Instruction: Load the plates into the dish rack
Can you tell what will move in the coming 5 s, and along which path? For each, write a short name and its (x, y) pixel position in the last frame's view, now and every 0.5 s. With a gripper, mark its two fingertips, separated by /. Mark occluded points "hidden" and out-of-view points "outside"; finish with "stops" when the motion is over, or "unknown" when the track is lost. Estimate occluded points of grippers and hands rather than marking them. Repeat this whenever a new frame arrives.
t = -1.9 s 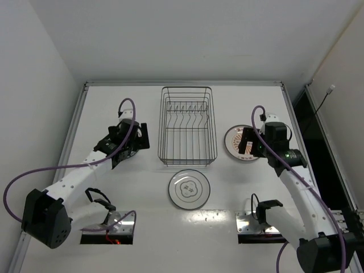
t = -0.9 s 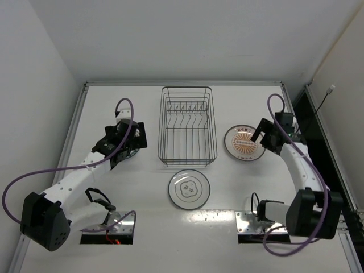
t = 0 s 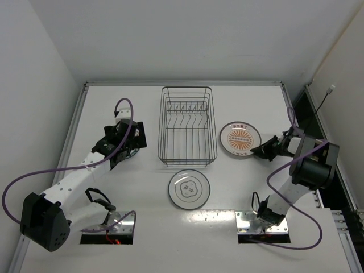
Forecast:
orange sunburst plate: (241, 139) (262, 117) (231, 96) (216, 99) (208, 103) (208, 104) (205, 107) stops
white plate with black line pattern: (189, 189) (189, 189) (189, 189) (189, 189) (189, 189) (189, 189) (189, 189) (189, 189) (187, 189) (182, 187) (200, 184)
right gripper: (250, 150)/(253, 153) (273, 126)/(275, 128) (243, 103)/(244, 106) (221, 101)/(222, 103) (204, 107)/(207, 107) (201, 108)/(204, 108) (199, 111)/(202, 111) (213, 132)/(227, 134) (211, 187)/(225, 193) (199, 194)/(204, 197) (216, 193)/(219, 195)

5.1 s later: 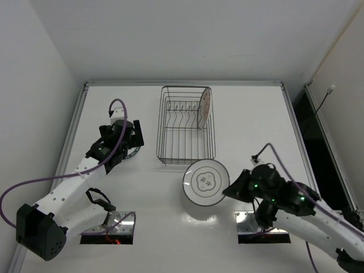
white plate with black line pattern: (206, 183) (224, 125) hidden (201, 103) (199, 109) stops
white plate with green rim: (123, 142) (123, 142) (123, 142) (123, 142) (123, 142) (123, 142) (122, 142) (112, 141) (125, 132) (179, 100) (195, 105)
left gripper: (136, 121)/(102, 126) (138, 122)/(104, 127) (139, 124)/(104, 129) (137, 124)/(102, 130) (138, 124)/(104, 130) (139, 136)/(116, 130) (131, 149)/(130, 131) (126, 144)/(126, 141) (137, 125)/(136, 122) (181, 96)/(179, 93) (195, 101)/(193, 99)
right gripper: (222, 192)/(225, 195) (229, 132)/(230, 136) (187, 110)/(189, 110) (193, 108)/(196, 108) (192, 116)/(195, 116) (197, 124)/(214, 132) (209, 132)/(228, 148) (225, 135)/(245, 154) (230, 145)/(248, 162) (239, 155)/(255, 172) (245, 161)/(262, 178)

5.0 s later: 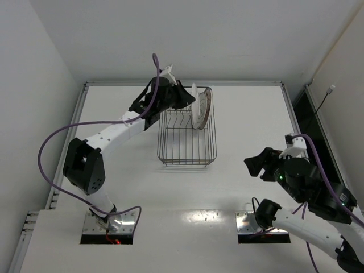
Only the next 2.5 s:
white plate with green rim: (195, 104) (195, 110) (194, 104) (192, 106) (192, 112) (193, 111)
left gripper: (195, 100)/(193, 98) (195, 105)/(194, 103) (194, 99)/(192, 97) (192, 102)/(191, 100) (195, 102)/(188, 91) (170, 109)/(157, 93)
right gripper: (245, 160)/(261, 177) (251, 166)/(268, 184) (249, 166)/(266, 183) (248, 167)/(264, 184) (247, 166)/(267, 183) (241, 163)/(260, 178)

